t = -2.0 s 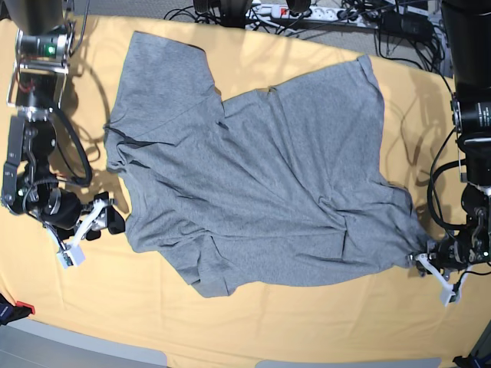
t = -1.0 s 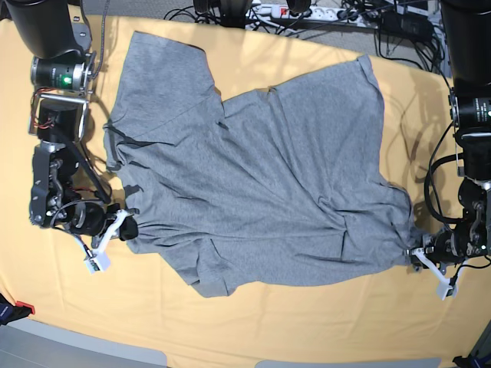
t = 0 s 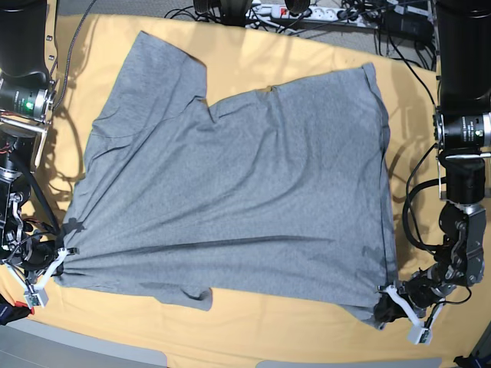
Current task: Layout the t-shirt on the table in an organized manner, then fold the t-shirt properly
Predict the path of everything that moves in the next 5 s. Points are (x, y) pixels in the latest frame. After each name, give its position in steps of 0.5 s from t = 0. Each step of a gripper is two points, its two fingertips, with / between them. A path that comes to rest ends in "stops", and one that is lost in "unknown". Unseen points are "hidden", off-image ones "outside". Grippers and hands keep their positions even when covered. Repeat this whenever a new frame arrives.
robot's left gripper: (382, 316)/(380, 316) (402, 325)/(378, 322) (373, 295)/(373, 295) (366, 253)/(366, 253) (371, 233)/(370, 233) (379, 180)/(379, 180) (388, 149)/(388, 148) (382, 145)/(382, 145) (382, 145)/(382, 145) (400, 124)/(386, 118) (380, 106)/(367, 105)
robot's right gripper: (65, 275)/(62, 275) (70, 272)/(48, 273) (74, 241)/(73, 241) (86, 212)/(86, 212) (69, 184)/(68, 185) (78, 131)/(77, 131) (78, 134)/(58, 137) (98, 140)/(83, 141) (104, 139)/(102, 139) (105, 133)/(104, 134) (96, 132)/(95, 133)

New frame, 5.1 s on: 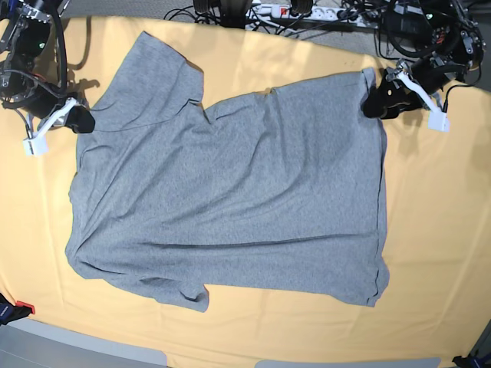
grey t-shirt: (232, 191) (229, 191) (233, 184) (238, 176) (242, 169) (241, 167) (241, 164) stops
robot's left gripper: (379, 106)/(366, 105) (348, 101)/(346, 100) (405, 129)/(403, 128) (416, 120)/(415, 119) (429, 108)/(428, 107) (433, 118)/(431, 117) (432, 114)/(429, 110) (440, 133)/(440, 133) (441, 135)/(441, 135) (441, 132)/(440, 132) (439, 130)/(438, 130)
robot's right gripper: (93, 132)/(91, 133) (88, 132)/(87, 132) (85, 129)/(83, 130) (87, 96)/(85, 97) (90, 68)/(88, 70) (91, 62)/(88, 64) (86, 52)/(84, 54) (76, 92)/(74, 94) (76, 122)/(67, 128) (92, 79)/(75, 91) (116, 63)/(101, 69)

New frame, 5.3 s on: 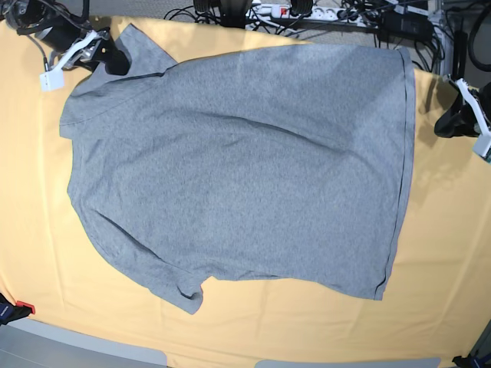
grey t-shirt: (240, 163) (239, 161) (239, 161) (237, 161) (237, 161) (237, 161) (237, 161) (238, 161) (239, 168) (239, 157) (239, 145)
robot's left gripper: (439, 130)/(438, 130) (460, 128)/(454, 126) (452, 61)/(437, 61) (428, 59)/(412, 58) (405, 53)/(389, 52) (413, 55)/(396, 56) (408, 58)/(394, 57) (405, 59)/(404, 59) (439, 84)/(438, 83) (451, 99)/(450, 98) (452, 84)/(451, 83)
robot's right gripper: (132, 61)/(118, 65) (121, 57)/(120, 58) (121, 59)/(120, 59) (111, 61)/(109, 61) (111, 61)/(109, 61) (110, 61)/(109, 61) (110, 61)/(109, 61) (110, 61)/(109, 61) (89, 73)/(87, 74) (100, 20)/(98, 22) outside

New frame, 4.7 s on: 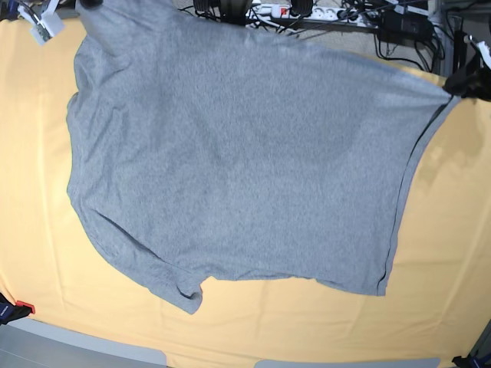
grey t-shirt: (239, 152) (239, 142) (241, 135) (241, 134) (237, 139) (233, 145) (233, 156) (233, 165) (232, 168) stops
robot's left gripper: (452, 88)/(450, 86) (449, 72)/(448, 70) (470, 54)/(469, 52) (466, 40)/(465, 38) (444, 72)/(443, 71) (417, 83)/(416, 81) (427, 106)/(425, 104) (429, 116)/(427, 115) (403, 131)/(401, 129) (402, 162)/(400, 161) (408, 175)/(407, 174)
robot's right gripper: (101, 3)/(100, 4) outside outside outside outside (90, 48)/(88, 49) (88, 76)/(87, 78) (82, 109)/(80, 110) (100, 114)/(99, 115) (95, 117)/(93, 118) (95, 117)/(93, 118)

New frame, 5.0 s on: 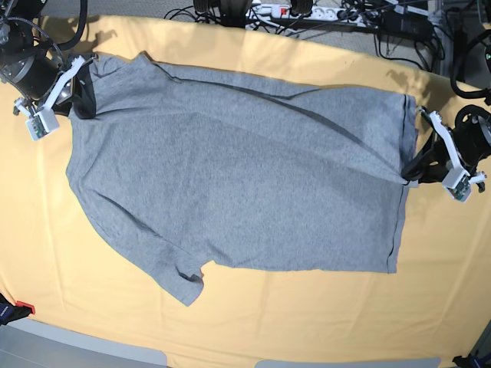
robot's left gripper: (409, 177)/(408, 175) (423, 196)/(421, 195) (402, 179)/(400, 177) (425, 209)/(404, 187) (448, 196)/(428, 183) (467, 196)/(448, 186) (467, 196)/(450, 187) (467, 147)/(451, 146) (450, 132)/(433, 134) (421, 138)/(405, 137) (398, 141)/(381, 137)
robot's right gripper: (95, 117)/(93, 118) (95, 117)/(93, 118) (93, 125)/(92, 126) (86, 126)/(64, 140) (70, 95)/(50, 100) (84, 80)/(70, 82) (93, 76)/(91, 76) stops

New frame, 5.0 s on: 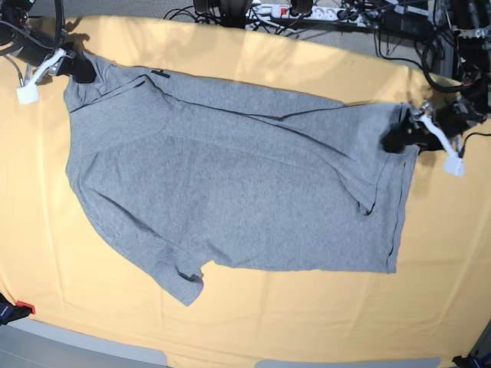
grey t-shirt: (229, 174) (234, 171) (240, 161) (245, 149) (246, 142) (248, 135) (249, 131) stops
robot's left gripper: (398, 141)/(381, 137) (405, 144)/(403, 143) (416, 143)/(415, 142) (425, 129)/(424, 129) (420, 110)/(419, 109) (424, 112)/(423, 110) (440, 150)/(426, 137) (468, 212)/(453, 212) (442, 227)/(427, 233) (412, 224)/(397, 230) (399, 227)/(397, 228)
robot's right gripper: (93, 77)/(92, 78) (93, 83)/(91, 83) (77, 81)/(75, 82) (81, 62)/(79, 63) (83, 52)/(80, 53) (85, 40)/(82, 42) (89, 39)/(74, 49) (64, 77)/(48, 86) (63, 82)/(47, 92) (63, 82)/(47, 92) (56, 113)/(39, 123)

